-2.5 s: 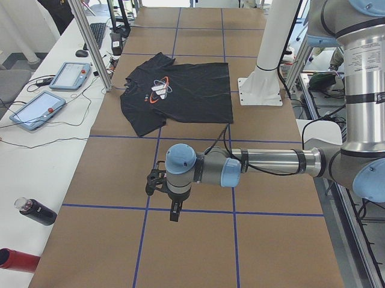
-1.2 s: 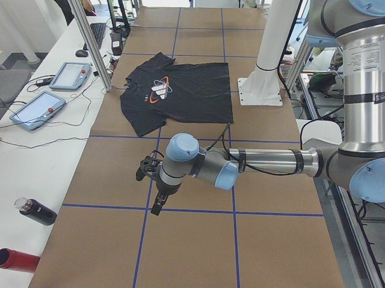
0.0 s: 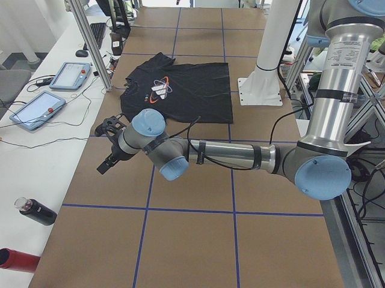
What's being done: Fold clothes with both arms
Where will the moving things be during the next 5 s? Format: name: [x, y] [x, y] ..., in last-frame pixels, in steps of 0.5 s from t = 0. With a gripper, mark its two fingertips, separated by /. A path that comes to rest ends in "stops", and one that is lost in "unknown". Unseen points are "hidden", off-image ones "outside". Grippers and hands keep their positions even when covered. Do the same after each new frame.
robot's left gripper: [102, 170]/[119, 156] [112, 156]/[128, 144] [114, 155]/[131, 143] [116, 155]/[133, 144] [117, 156]/[133, 144] [117, 156]/[133, 145] [117, 156]/[133, 145] [117, 156]/[133, 145] [117, 156]/[133, 144] [117, 155]/[133, 143] [114, 153]/[130, 141]
robot's right gripper: [178, 5]/outside [168, 22]/[166, 16] [160, 43]/[159, 37] [159, 52]/[158, 45] [160, 54]/[159, 50] [161, 54]/[160, 52] [160, 53]/[160, 53] [155, 51]/[155, 51] [152, 61]/[152, 61] [155, 73]/[155, 73] [156, 76]/[157, 71]

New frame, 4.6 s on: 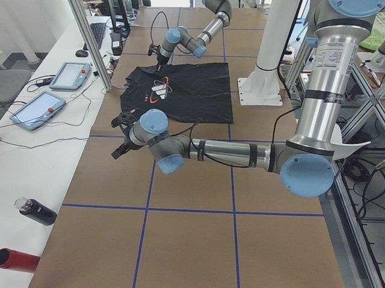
robot's left gripper: [117, 155]/[133, 143] [114, 152]/[129, 140] [117, 143]/[126, 130] [128, 137]/[132, 124] [137, 137]/[139, 127] [139, 138]/[141, 131] [138, 136]/[140, 130] [137, 137]/[139, 131] stops
robot's right gripper: [156, 74]/[156, 74] [156, 76]/[158, 70] [161, 58]/[162, 50] [165, 41]/[164, 34] [168, 35]/[166, 29] stops

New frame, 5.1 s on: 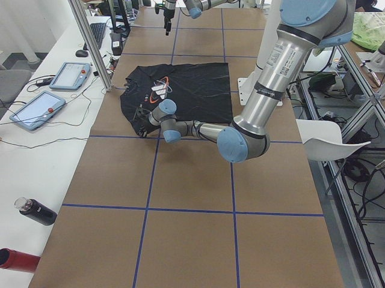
robot's left gripper: [139, 134]/[139, 133] [137, 126]/[137, 126] [135, 109]/[135, 109] [143, 96]/[143, 96] [148, 95]/[148, 95] [147, 97]/[147, 97] [149, 96]/[149, 88] [162, 97]/[165, 85] [187, 104]/[190, 91] [215, 121]/[216, 108] [230, 126]/[229, 113]
robot's right gripper: [167, 35]/[166, 29] [167, 35]/[166, 29] [167, 35]/[166, 29] [167, 35]/[166, 29] [167, 35]/[166, 29] [167, 36]/[166, 30] [167, 38]/[166, 32] [178, 47]/[179, 42] [202, 54]/[202, 49] [213, 56]/[213, 50] [214, 56]/[213, 50]

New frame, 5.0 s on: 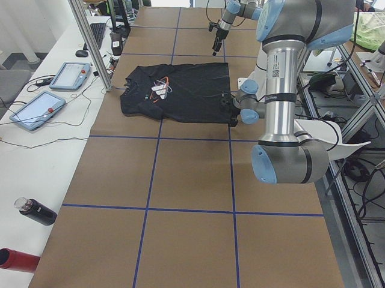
robot's left gripper: [230, 126]/[229, 113] [231, 122]/[231, 117] [231, 122]/[231, 119] [230, 120]/[230, 120] [229, 119]/[229, 118] [227, 119]/[227, 118] [226, 119]/[226, 118] [227, 118]/[227, 118] [227, 117]/[227, 117] [226, 117]/[226, 117] [227, 114]/[227, 114]
robot's right gripper: [214, 56]/[213, 50] [214, 55]/[213, 50] [214, 55]/[213, 50] [215, 56]/[214, 50] [219, 58]/[218, 52] [224, 63]/[223, 57] [228, 65]/[228, 61] stops

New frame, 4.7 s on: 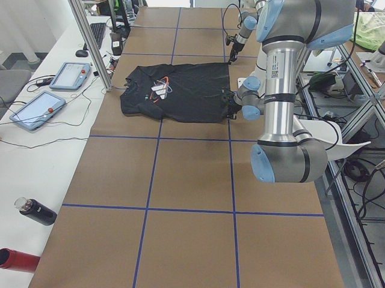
black printed T-shirt: [177, 92] [184, 90] [191, 88] [195, 89] [188, 92] [182, 93] [179, 92] [176, 91] stops
robot's left gripper: [226, 117]/[226, 116] [229, 108]/[229, 108] [241, 86]/[241, 85] [243, 84]/[243, 84] [208, 95]/[208, 94] [182, 90]/[182, 89] [164, 92]/[164, 92] [154, 104]/[154, 104] [151, 113]/[151, 113] [150, 111]/[150, 110] [152, 108]/[154, 103]
robot's right gripper: [229, 64]/[229, 63] [226, 60]/[226, 60] [238, 46]/[238, 46] [243, 39]/[243, 39] [217, 49]/[217, 49] [198, 41]/[198, 41] [184, 38]/[184, 38] [176, 42]/[176, 42] [170, 51]/[170, 51] [168, 53]/[168, 53] [165, 53]/[166, 52]

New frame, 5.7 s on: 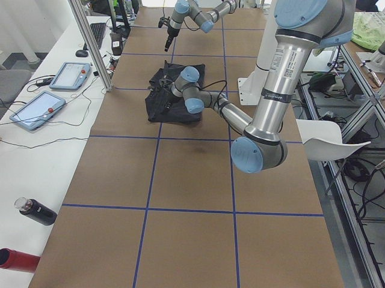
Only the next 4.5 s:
black printed T-shirt: [176, 94] [176, 94] [176, 94] [176, 95] [173, 99] [165, 108] [160, 111] [156, 113] stops
robot's left gripper: [166, 117]/[171, 105] [182, 122]/[185, 109] [193, 123]/[195, 112] [195, 120]/[196, 117] [184, 124]/[184, 123] [150, 137]/[150, 136] [121, 134]/[122, 133] [114, 134]/[118, 129] [116, 139]/[126, 128] [117, 140]/[126, 128]
robot's right gripper: [167, 50]/[170, 44] [168, 50]/[171, 43] [168, 50]/[171, 43] [168, 50]/[171, 43] [169, 51]/[171, 44] [171, 53]/[173, 46] [172, 54]/[174, 48] [172, 61]/[175, 54] [172, 75]/[177, 69] [174, 85]/[178, 79]

